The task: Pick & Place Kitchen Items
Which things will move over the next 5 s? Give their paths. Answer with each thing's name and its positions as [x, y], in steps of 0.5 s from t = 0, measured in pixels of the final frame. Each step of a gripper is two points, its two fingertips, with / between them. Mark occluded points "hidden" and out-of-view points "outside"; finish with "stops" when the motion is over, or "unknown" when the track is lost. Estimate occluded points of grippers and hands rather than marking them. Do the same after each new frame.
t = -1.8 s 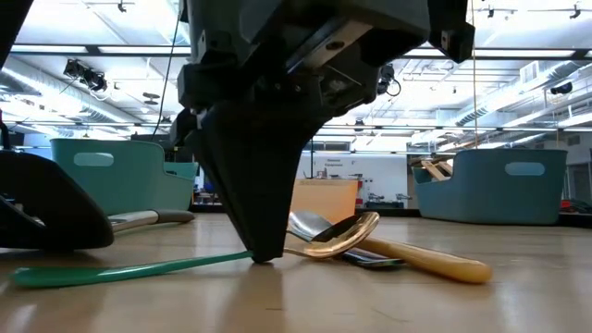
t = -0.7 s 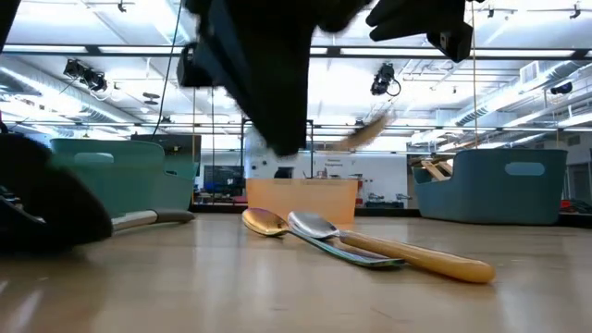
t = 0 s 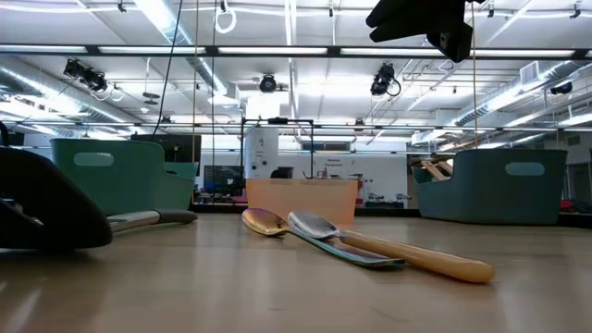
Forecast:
copper spoon with green handle: hidden hidden hidden hidden hidden [146, 29] [149, 50] [165, 80] [157, 117] [149, 138] hidden
robot's left gripper: outside outside outside outside [158, 7]/[159, 7] [152, 29]/[152, 29] [157, 46]/[157, 46] [169, 83]/[169, 83] [155, 123]/[155, 123] [145, 148]/[145, 148] [142, 149]/[147, 149]
robot's right gripper: [368, 26]/[372, 40] [366, 22]/[369, 36] [365, 21]/[369, 35] [365, 21]/[369, 35] [364, 19]/[368, 34] [363, 19]/[367, 33] [360, 22]/[364, 36] [353, 30]/[357, 42] [350, 26]/[354, 38] stops

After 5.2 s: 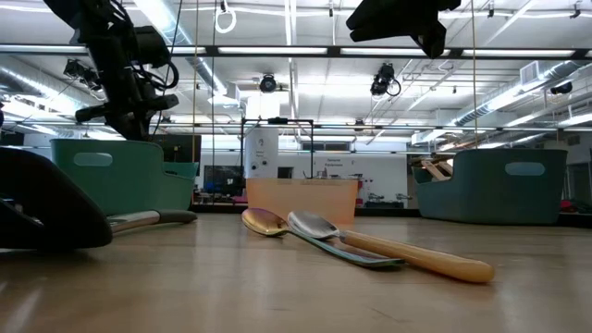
robot's left gripper: [142, 149]/[147, 149] [171, 109]/[175, 107] [183, 44]/[185, 39] [175, 15]/[177, 9] outside outside stops
robot's right gripper: [348, 28]/[352, 40] [349, 28]/[353, 40] outside/[310, 10] outside [364, 76]/[366, 79] [360, 154]/[363, 156] [335, 154]/[338, 157] [309, 67]/[310, 68] [342, 160]/[344, 162] [348, 179]/[360, 185] [331, 209]/[354, 216]

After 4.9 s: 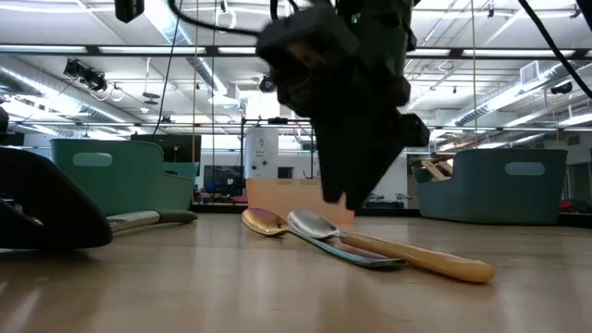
silver spoon with wooden handle: [390, 248] [391, 248] [397, 250] [415, 255] [420, 253] [425, 251] [426, 247] [413, 236] [399, 224] [417, 230] [421, 230]
robot's right gripper: [332, 198]/[354, 206] [335, 216]/[357, 220] [340, 235]/[361, 239] [347, 237]/[369, 242] [352, 235]/[373, 238] [352, 231]/[374, 235] [381, 262]/[399, 263] [401, 281]/[410, 279] [379, 193]/[386, 193] [337, 65]/[337, 65] [363, 150]/[369, 152]

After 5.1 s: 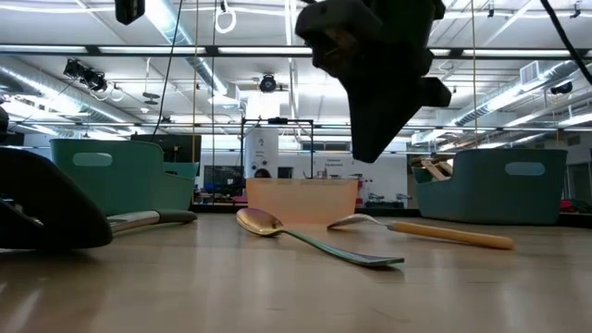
silver spoon with wooden handle: [421, 230] [421, 230] [421, 230] [423, 230] [411, 214] [359, 109] [310, 7] hidden hidden hidden hidden
robot's right gripper: [361, 158]/[369, 160] [368, 180]/[385, 181] [366, 216]/[386, 216] [378, 236]/[389, 236] [378, 229]/[381, 229] [333, 134]/[336, 136] outside outside outside outside outside

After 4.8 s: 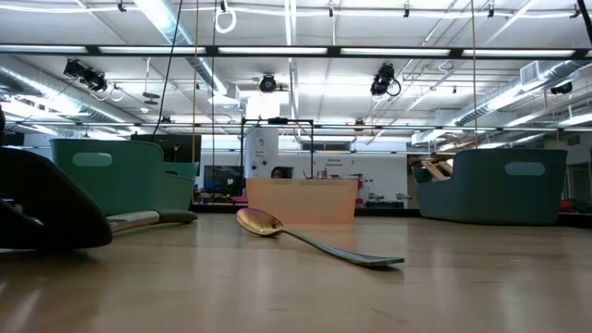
silver spoon with wooden handle: hidden hidden hidden hidden hidden hidden hidden hidden [143, 26] [135, 67] [130, 103]
robot's left gripper: outside outside outside outside outside outside outside outside [163, 29]/[165, 28] [137, 75]/[140, 75] [138, 126]/[140, 125]

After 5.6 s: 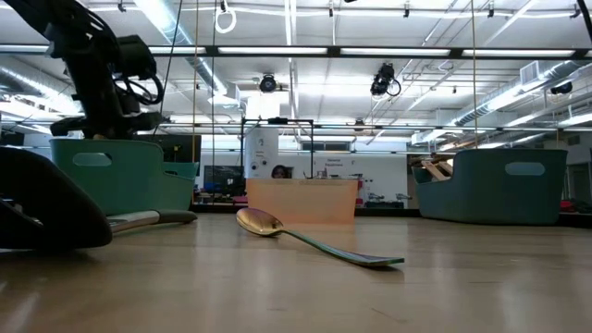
robot's left gripper: [124, 165]/[128, 165] [124, 165]/[129, 165] [121, 165]/[132, 165] [143, 133]/[153, 131] [172, 87]/[173, 78] [150, 56]/[141, 41] [111, 68]/[88, 54] [74, 122]/[39, 113] [50, 158]/[7, 152] [50, 165]/[4, 160] [42, 210]/outside

